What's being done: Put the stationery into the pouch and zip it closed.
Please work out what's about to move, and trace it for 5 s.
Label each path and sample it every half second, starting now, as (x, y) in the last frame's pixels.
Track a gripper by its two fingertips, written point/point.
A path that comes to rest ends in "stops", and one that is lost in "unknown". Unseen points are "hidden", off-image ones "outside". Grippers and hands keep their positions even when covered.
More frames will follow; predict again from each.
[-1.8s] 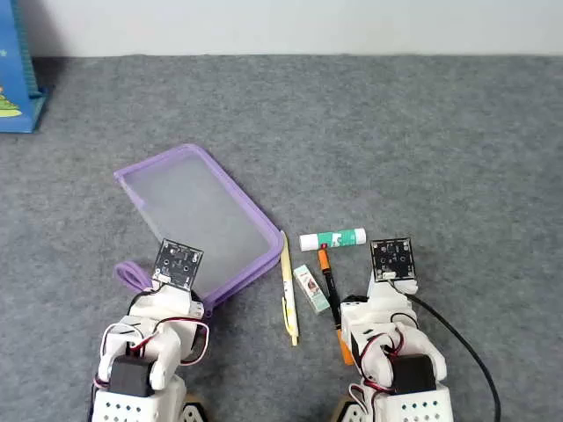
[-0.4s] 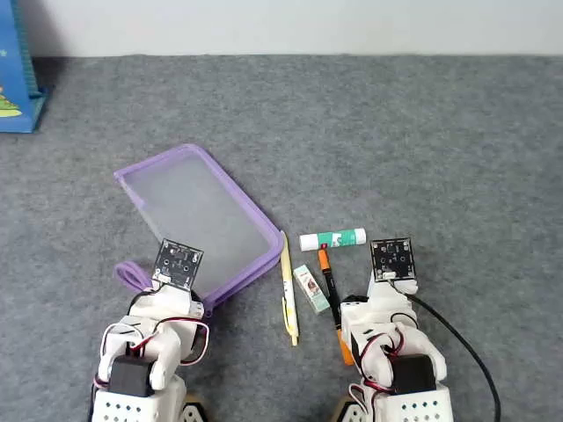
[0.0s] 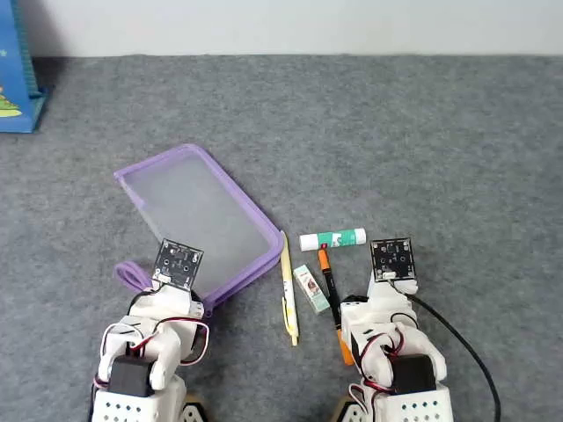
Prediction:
left gripper: (176, 297)/(183, 299) (176, 297)/(183, 299) (183, 299)/(190, 302) (174, 297)/(181, 299) (149, 296)/(156, 297) (138, 296)/(145, 297) (148, 298)/(155, 300) (160, 295)/(168, 300) (172, 281)/(183, 301) (180, 275)/(192, 310) (188, 279)/(194, 313)
right gripper: (368, 302)/(376, 302) (368, 302)/(376, 302) (368, 302)/(376, 302) (368, 302)/(376, 302) (367, 306)/(375, 306) (369, 305)/(377, 305) (374, 296)/(382, 296) (378, 288)/(386, 288) stops

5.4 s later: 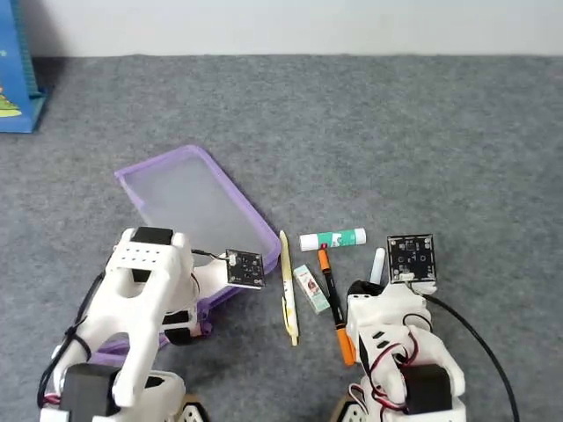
purple mesh zipper pouch: (201, 225) (201, 225) (204, 210) (206, 199) stops
left gripper: (194, 281)/(195, 315) (214, 295)/(214, 308) (233, 269)/(238, 278) (230, 237)/(248, 245) (189, 215)/(232, 218) (130, 215)/(170, 214) (94, 225)/(124, 222) (88, 244)/(112, 241) (92, 257)/(114, 255) (93, 259)/(116, 258) (95, 261)/(119, 260)
right gripper: (378, 288)/(386, 288) (378, 288)/(386, 288) (378, 287)/(387, 287) (381, 282)/(390, 282) (385, 275)/(395, 276) (362, 269)/(375, 268) (312, 264)/(332, 259) (266, 271)/(292, 262) (246, 280)/(273, 270) (247, 282)/(271, 272) (251, 285)/(270, 277)

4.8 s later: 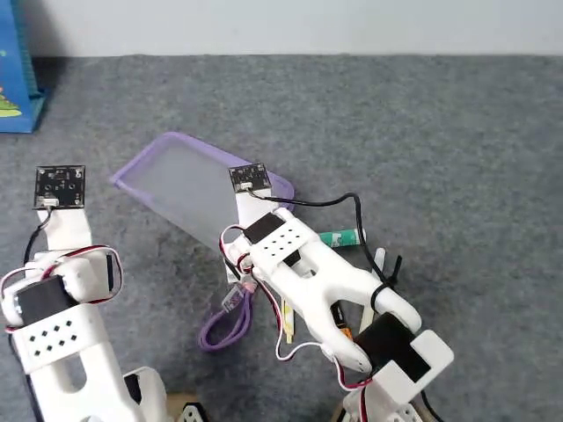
purple mesh zipper pouch: (207, 199) (207, 199) (207, 197) (205, 189) (207, 182) (207, 182) (205, 187) (205, 188) (206, 187) (222, 192) (239, 197)
left gripper: (95, 261)/(119, 260) (95, 261)/(119, 260) (96, 260)/(120, 260) (102, 257)/(127, 258) (105, 244)/(146, 244) (117, 233)/(174, 232) (136, 225)/(202, 227) (168, 222)/(220, 225) (187, 225)/(198, 227) (177, 225)/(187, 226) (167, 225)/(175, 225)
right gripper: (249, 283)/(271, 273) (255, 288)/(269, 282) (260, 285)/(268, 281) (264, 252)/(272, 247) (262, 228)/(270, 220) (255, 224)/(264, 216) (247, 232)/(256, 224) (248, 233)/(256, 225) (256, 235)/(265, 227) (293, 237)/(303, 230) (330, 239)/(340, 232)

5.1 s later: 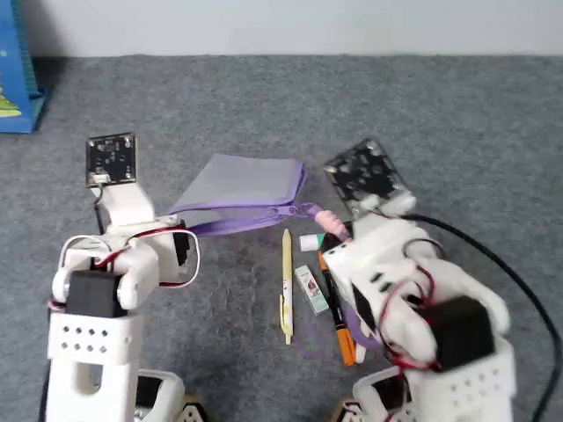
purple mesh zipper pouch: (242, 198) (261, 202) (272, 211) (254, 215) (230, 227) (205, 230) (200, 231) stops
orange and black marker: (335, 306) (335, 306) (335, 306) (335, 306) (335, 306) (335, 306) (335, 306) (335, 308) (337, 311) (334, 280) (281, 247)
left gripper: (165, 225)/(172, 225) (183, 227)/(191, 228) (206, 238)/(214, 240) (183, 241)/(191, 242) (160, 244)/(167, 244) (138, 248)/(146, 248) (134, 249)/(142, 249) (134, 249)/(142, 249) (134, 249)/(142, 249) (133, 250)/(141, 250) (129, 249)/(137, 249)
right gripper: (338, 239)/(347, 233) (343, 262)/(354, 254) (336, 264)/(347, 256) (334, 265)/(345, 257) (335, 263)/(354, 255) (330, 253)/(361, 244) (316, 260)/(347, 250) (313, 269)/(335, 261) (319, 268)/(329, 264) (318, 240)/(331, 234) (271, 221)/(289, 210)

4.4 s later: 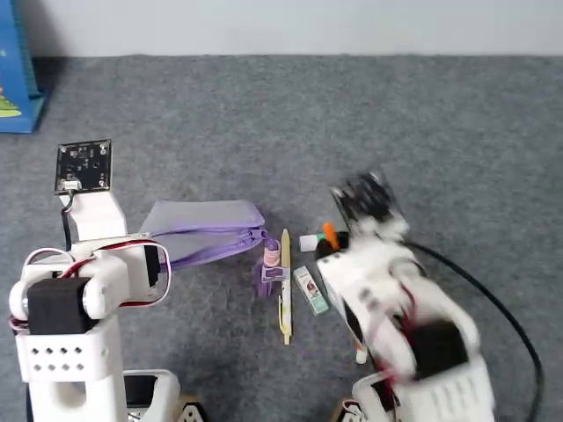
purple mesh zipper pouch: (200, 233) (197, 230) (194, 227) stops
orange and black marker: (345, 287) (292, 253) (239, 220) (204, 195) (202, 207) (186, 229) stops
cream pen with white cap: (370, 305) hidden hidden (370, 305) (370, 305) (370, 305) (370, 305) (370, 305) (367, 308) (356, 295) (318, 271)
right gripper: (327, 244)/(340, 238) (280, 224)/(298, 215) (233, 205)/(256, 191) (196, 179)/(219, 162) (221, 181)/(245, 162) (314, 197)/(352, 187) (346, 244)/(383, 241) (363, 264)/(391, 265) (367, 267)/(381, 268) (353, 250)/(368, 250) (306, 229)/(325, 225)

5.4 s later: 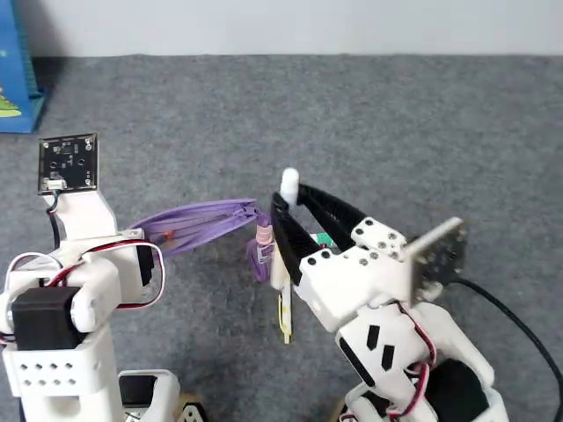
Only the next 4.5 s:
cream pen with white cap: (284, 229) (253, 183) (217, 172) (197, 229) (196, 226) stops
green and white eraser: hidden hidden hidden hidden hidden (309, 289) (305, 291) (299, 312) stops
right gripper: (276, 196)/(299, 187) (257, 155)/(293, 146) (217, 139)/(241, 133) (222, 194)/(262, 167) (271, 234)/(314, 218) (296, 264)/(336, 253) (287, 276)/(317, 265) (289, 285)/(312, 277) (289, 288)/(314, 280) (287, 294)/(316, 285)

